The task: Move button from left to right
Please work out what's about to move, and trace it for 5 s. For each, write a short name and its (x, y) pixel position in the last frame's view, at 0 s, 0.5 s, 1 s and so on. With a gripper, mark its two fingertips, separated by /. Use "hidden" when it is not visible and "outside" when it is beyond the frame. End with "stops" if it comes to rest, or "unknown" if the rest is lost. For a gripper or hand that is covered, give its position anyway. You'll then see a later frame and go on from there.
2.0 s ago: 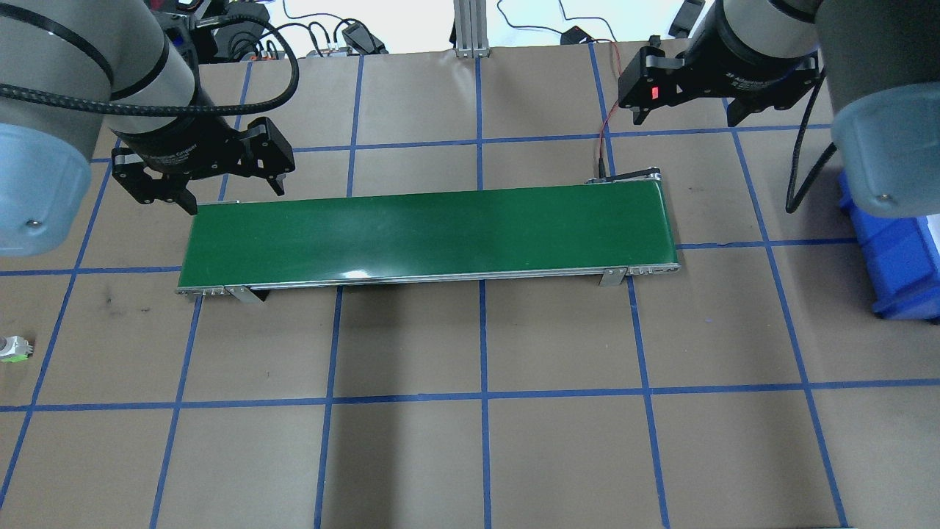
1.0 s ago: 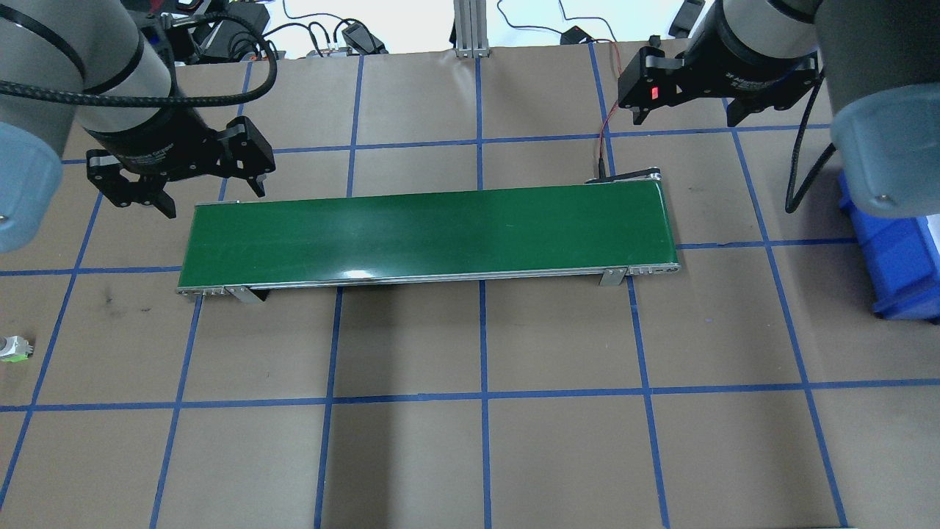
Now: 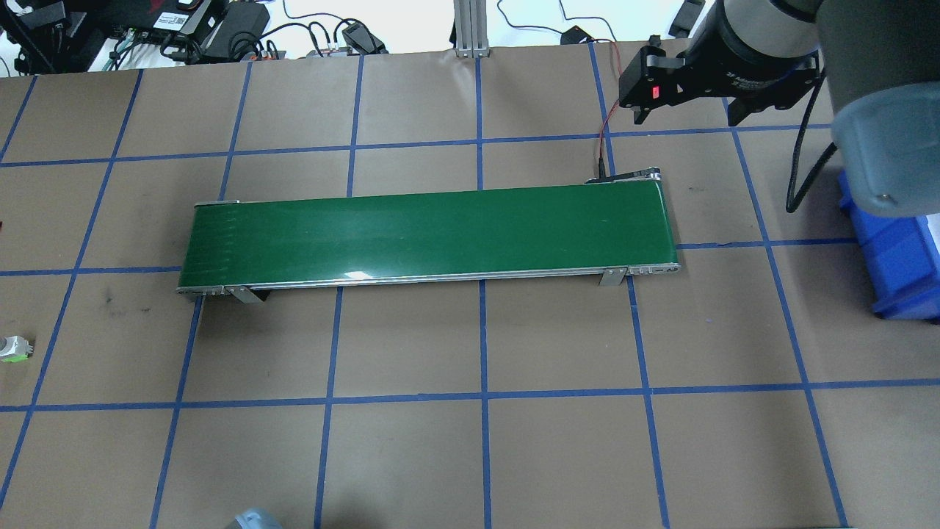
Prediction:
green push button with white base: (15, 348) (15, 348) (15, 348) (15, 348) (15, 348) (15, 348) (9, 348) (30, 310) (119, 227) (191, 234) (223, 246)
left gripper: outside outside outside (0, 329)/(15, 329) (0, 331)/(27, 331) (0, 346)/(29, 346) (0, 348)/(23, 348) (23, 309)/(45, 311) (101, 224)/(140, 231) (174, 230)/(211, 236) (206, 240)/(242, 247)

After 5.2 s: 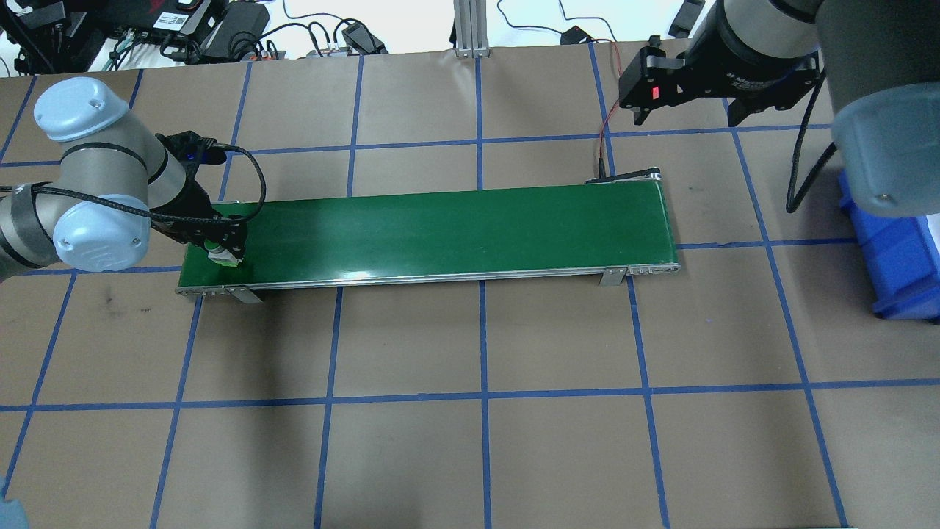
green push button with white base: (223, 253) (225, 251) (225, 229) (226, 213) (243, 227) (267, 239) (305, 238) (346, 236) (399, 233) (456, 231) (508, 228)
left gripper: (206, 247)/(242, 254) (209, 242)/(244, 259) (215, 218)/(235, 242) (223, 201)/(224, 227) (240, 214)/(236, 243) (250, 221)/(244, 257) (245, 217)/(248, 259) (235, 216)/(262, 251) (224, 208)/(277, 227) (201, 189)/(269, 190) (186, 158)/(264, 153)
right gripper: (637, 122)/(731, 123) (637, 122)/(733, 123) (637, 122)/(731, 123) (637, 122)/(731, 123) (637, 122)/(731, 123) (637, 122)/(731, 123) (637, 122)/(731, 123) (636, 123)/(730, 124) (623, 129)/(711, 130) (607, 144)/(685, 145) (591, 177)/(658, 180)

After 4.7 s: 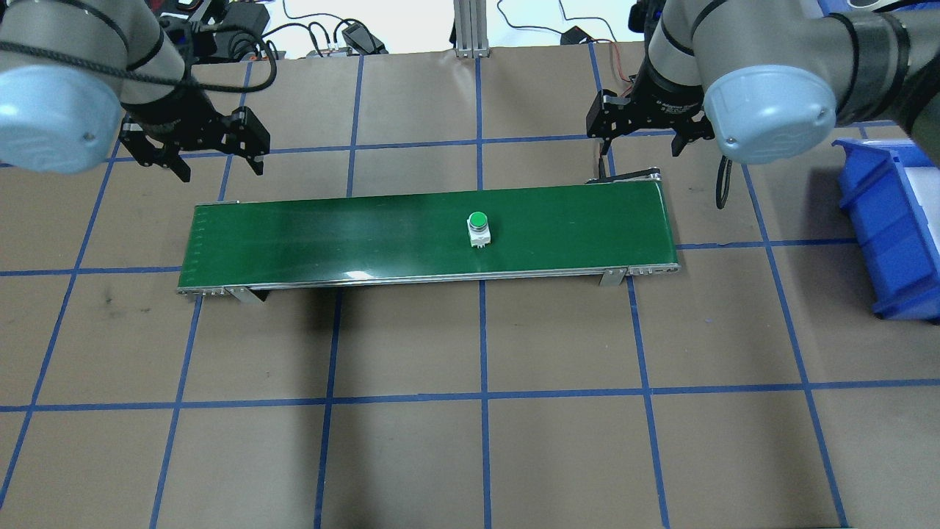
green push button with white base: (479, 229) (531, 226) (585, 224) (628, 220) (659, 213) (734, 183) (880, 147) hidden hidden hidden hidden
left gripper: (186, 179)/(260, 173) (187, 142)/(267, 137) (189, 135)/(272, 130) stops
right gripper: (602, 153)/(676, 154) (582, 195)/(645, 200) (582, 192)/(638, 193) (612, 205)/(661, 202) (642, 217)/(681, 208) (712, 200)/(750, 187) (850, 163)/(897, 150) outside outside (930, 215)/(938, 203) (926, 207)/(938, 199)

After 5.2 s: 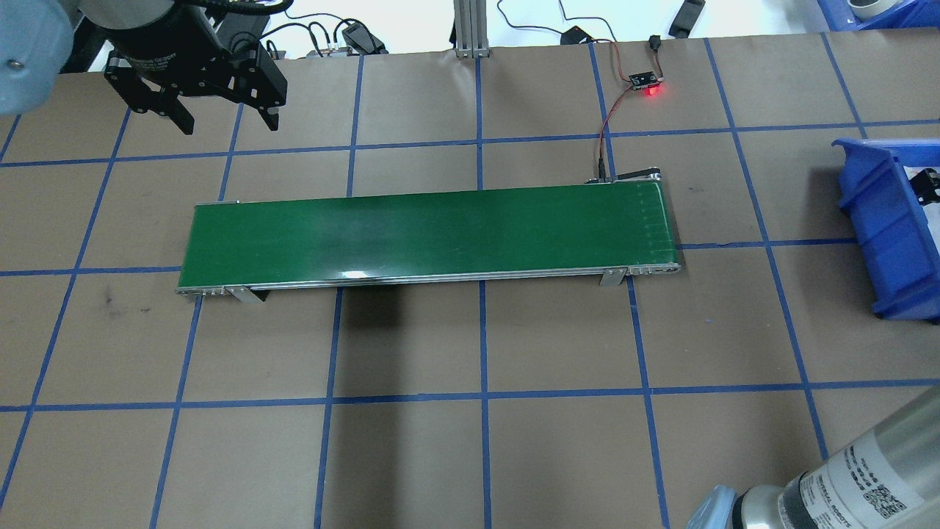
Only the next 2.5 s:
right gripper: (924, 201)/(938, 197) (923, 202)/(938, 192) (917, 165)/(938, 153) (794, 138)/(865, 125) (704, 146)/(791, 131) (635, 161)/(724, 144)

